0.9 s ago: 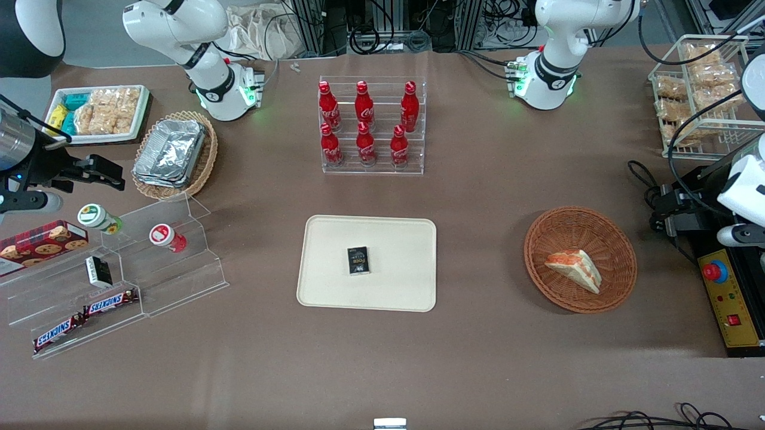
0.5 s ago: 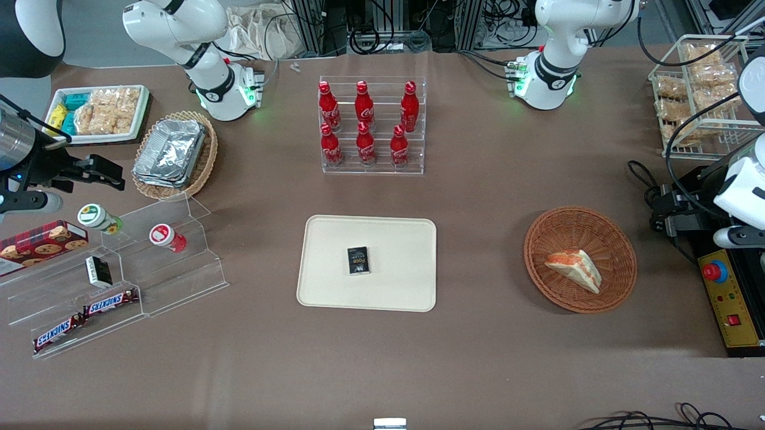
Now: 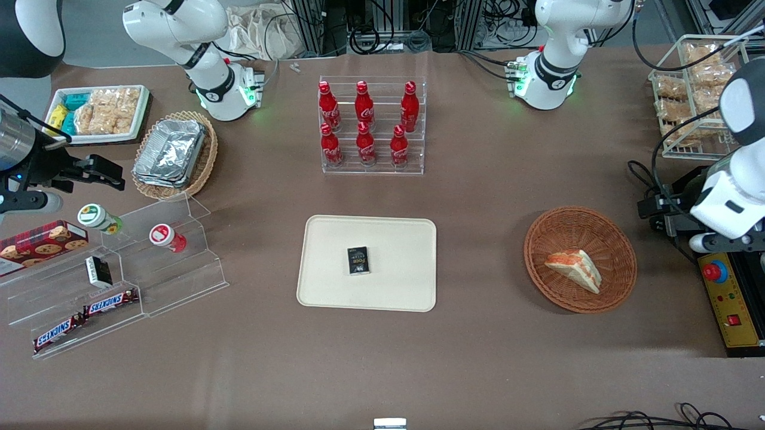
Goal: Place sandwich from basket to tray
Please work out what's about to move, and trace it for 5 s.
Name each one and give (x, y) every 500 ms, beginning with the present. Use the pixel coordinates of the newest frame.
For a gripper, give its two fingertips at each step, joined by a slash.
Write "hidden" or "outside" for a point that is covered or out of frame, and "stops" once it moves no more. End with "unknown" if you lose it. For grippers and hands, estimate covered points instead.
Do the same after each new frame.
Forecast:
wrapped triangular sandwich: (576, 269) (576, 269) (576, 269) (576, 269) (580, 266) (615, 235) (604, 221) (559, 216) (504, 221) hidden hidden
gripper: (642, 222)/(688, 219) (606, 259)/(638, 242) (585, 282)/(605, 257) (578, 281)/(593, 260) (580, 278)/(586, 268) (620, 243)/(626, 237) (627, 222)/(634, 217) (561, 217)/(570, 214) (493, 227)/(499, 227) (442, 240)/(448, 241) (420, 255)/(426, 256)

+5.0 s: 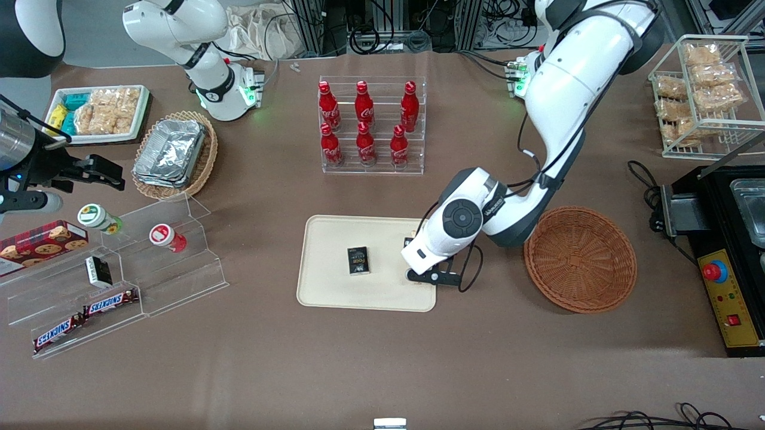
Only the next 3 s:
gripper: (420, 255)/(426, 255) (414, 258)/(427, 259) (437, 256)/(472, 255) (520, 231)/(562, 231) (602, 208)/(648, 204) (619, 202)/(667, 198) (637, 197)/(687, 196)

